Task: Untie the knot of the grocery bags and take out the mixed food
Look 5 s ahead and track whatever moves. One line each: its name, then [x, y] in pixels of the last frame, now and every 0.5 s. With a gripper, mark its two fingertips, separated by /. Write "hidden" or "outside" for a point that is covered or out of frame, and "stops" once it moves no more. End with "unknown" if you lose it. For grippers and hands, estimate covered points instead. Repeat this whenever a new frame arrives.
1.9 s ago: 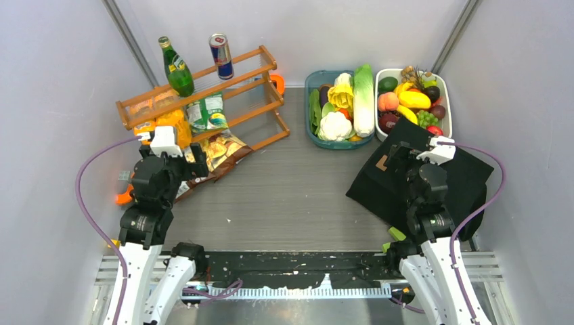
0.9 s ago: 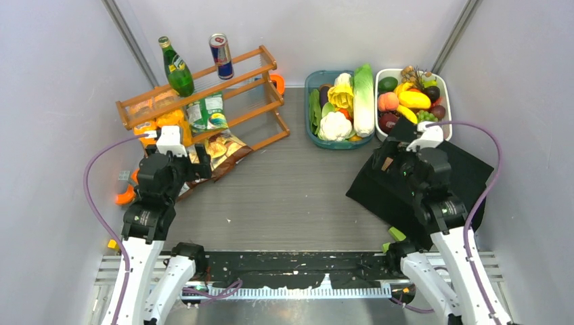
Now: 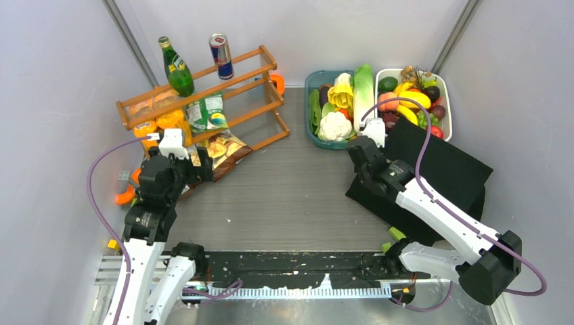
black tote bag: [420, 182] [397, 176] [351, 177] [331, 178] [331, 178] [330, 178] [330, 179] [318, 174] [310, 175] [302, 178] [301, 176]
light blue plastic grocery bag: hidden hidden hidden hidden hidden [350, 183] [348, 184] [335, 174] hidden hidden [321, 171]
robot's left gripper: [181, 157]/[211, 158] [182, 157]/[212, 158] [182, 157]/[212, 158] [205, 154]/[232, 160] [214, 152]/[241, 160] [213, 152]/[239, 161] [213, 152]/[239, 161] [228, 157]/[252, 166] [242, 173]/[264, 176] [256, 174]/[260, 175] [258, 174]/[262, 174]
robot's right gripper: [364, 160]/[376, 159] [343, 164]/[344, 164] [285, 179]/[287, 178] [302, 145]/[328, 140] [362, 164]/[384, 172] [369, 176]/[387, 188] [366, 184]/[375, 191] [358, 170]/[359, 170] [340, 150]/[341, 150] [330, 162]/[343, 164] [355, 145]/[376, 148]

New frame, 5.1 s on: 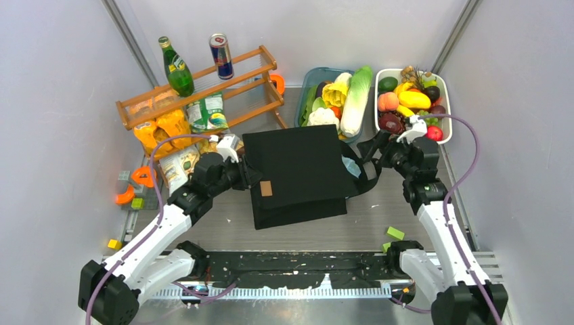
black tote bag: [301, 176] [301, 176] [301, 175] [325, 176] [350, 174] [333, 180] [319, 181] [306, 182] [301, 184] stops
light blue plastic grocery bag: [321, 171] [321, 171] [319, 169] hidden hidden hidden [319, 166] [302, 166] [296, 169] stops
robot's left gripper: [258, 174]/[262, 174] [258, 174]/[263, 174] [261, 174]/[264, 174] [281, 177]/[283, 177] [308, 181]/[311, 183] [270, 187]/[290, 196] [218, 170]/[244, 175] [234, 153]/[260, 160] [252, 155]/[276, 162] [241, 149]/[268, 157] [200, 141]/[231, 144]
robot's right gripper: [358, 145]/[379, 148] [350, 169]/[364, 178] [326, 167]/[329, 170] [335, 146]/[335, 146] [341, 145]/[342, 144] [310, 162]/[310, 161] [276, 168]/[287, 161] [268, 165]/[293, 149] [297, 146]/[324, 131] [297, 150]/[316, 140] [308, 156]/[310, 155]

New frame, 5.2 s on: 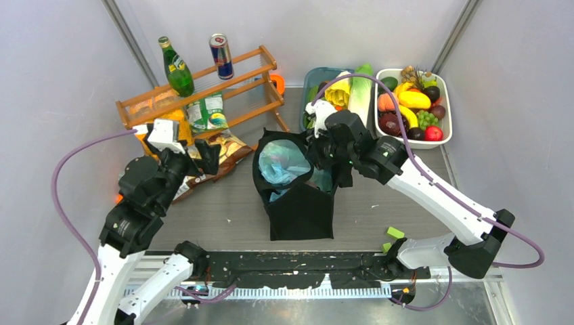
black tote bag: [300, 184] [302, 186] [300, 186] [301, 186] [301, 186] [299, 186] [297, 186] [297, 188] [297, 186] [299, 184] [327, 183]
light blue plastic grocery bag: [294, 170] [298, 172] [295, 172] [295, 171] [294, 171] [293, 171] [293, 171] [300, 156] [312, 127] [334, 84] [329, 73]
robot's left gripper: [188, 140]/[220, 143] [158, 141]/[195, 142] [149, 145]/[187, 145] [175, 142]/[208, 146] [241, 154]/[260, 159] [248, 158]/[259, 162] [245, 161]/[260, 166] [251, 161]/[263, 164] [260, 162]/[260, 162] [258, 161]/[258, 161] [309, 160]/[309, 160]
robot's right gripper: [307, 156]/[308, 156] [257, 140]/[258, 139] [195, 168]/[212, 146] [252, 141]/[278, 117] [286, 175]/[308, 154] [278, 171]/[293, 144] [277, 165]/[282, 156] [298, 136]/[304, 128] [323, 98]/[331, 91] [362, 52]/[374, 47] [352, 31]/[364, 25]

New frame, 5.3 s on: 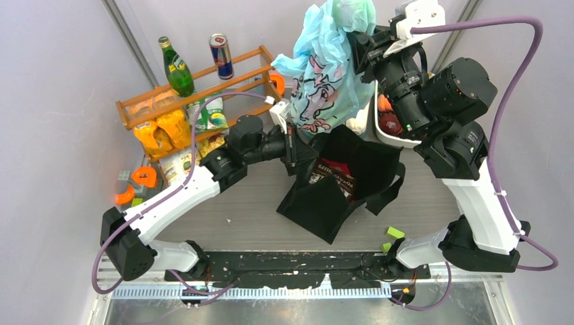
black tote bag: [342, 182] [338, 182] [334, 182] [335, 182] [336, 182] [337, 181] [383, 178] [407, 179] [414, 180] stops
light blue plastic grocery bag: [326, 67] [290, 105] [253, 142] [242, 165] [238, 182] [234, 200] [237, 201] [237, 201] [237, 200] [236, 198] [252, 198]
robot's left gripper: [318, 153]/[319, 153] [244, 143]/[267, 156] [192, 148]/[223, 160] [185, 149]/[217, 159] [190, 157]/[221, 161] [193, 166]/[222, 167] [205, 182]/[231, 178] [191, 202]/[217, 190] [205, 211]/[224, 200] [217, 197]/[217, 197] [232, 176]/[233, 177]
robot's right gripper: [352, 28]/[364, 23] [296, 37]/[306, 30] [244, 91]/[251, 84] [235, 165]/[246, 155] [236, 178]/[260, 161] [273, 188]/[297, 178] [322, 170]/[348, 169] [353, 165]/[379, 169] [347, 160]/[374, 161] [333, 151]/[359, 148] [327, 150]/[353, 145]

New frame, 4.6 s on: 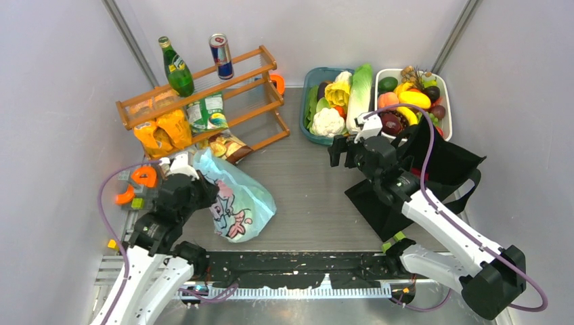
light blue plastic grocery bag: [236, 198] [259, 198] [279, 195] [293, 189] [301, 183] [303, 180] [303, 180] [303, 181] [302, 183] [303, 176] [310, 185]
robot's left gripper: [217, 187]/[217, 187] [252, 178]/[253, 178] [293, 188]/[301, 196] [294, 178]/[311, 200] [265, 150]/[289, 160] [261, 146]/[285, 148] [264, 150]/[288, 152] [243, 142]/[268, 147] [227, 146]/[253, 152] [219, 145]/[247, 151] [226, 147]/[252, 154]
robot's right gripper: [330, 148]/[356, 144] [328, 151]/[353, 146] [335, 150]/[362, 147] [330, 153]/[356, 148] [305, 179]/[325, 170] [314, 174]/[337, 166] [312, 162]/[335, 156] [313, 150]/[335, 142] [312, 166]/[319, 162] [308, 149]/[308, 149] [296, 205]/[297, 204]

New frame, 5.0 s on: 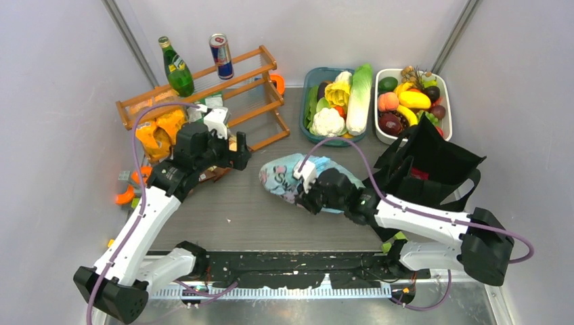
light blue plastic grocery bag: [310, 183] [306, 201] [306, 202] [307, 203] [308, 204] [310, 205] [302, 202] [292, 198] [283, 195] stops
robot's left gripper: [224, 147]/[250, 153] [242, 150]/[265, 161] [268, 165]/[284, 183] [288, 170]/[305, 185] [298, 177]/[310, 189] [301, 184]/[302, 185] [264, 181]/[264, 182] [265, 171]/[269, 171] [253, 171]/[271, 176] [258, 176]/[271, 183] [266, 180]/[267, 181]
robot's right gripper: [297, 199]/[298, 198] [285, 224]/[298, 203] [301, 185]/[322, 171] [320, 173]/[342, 168] [323, 175]/[344, 170] [321, 177]/[343, 171] [300, 186]/[320, 174] [288, 195]/[308, 181] [284, 201]/[304, 189] [280, 200]/[301, 189] [286, 200]/[295, 196]

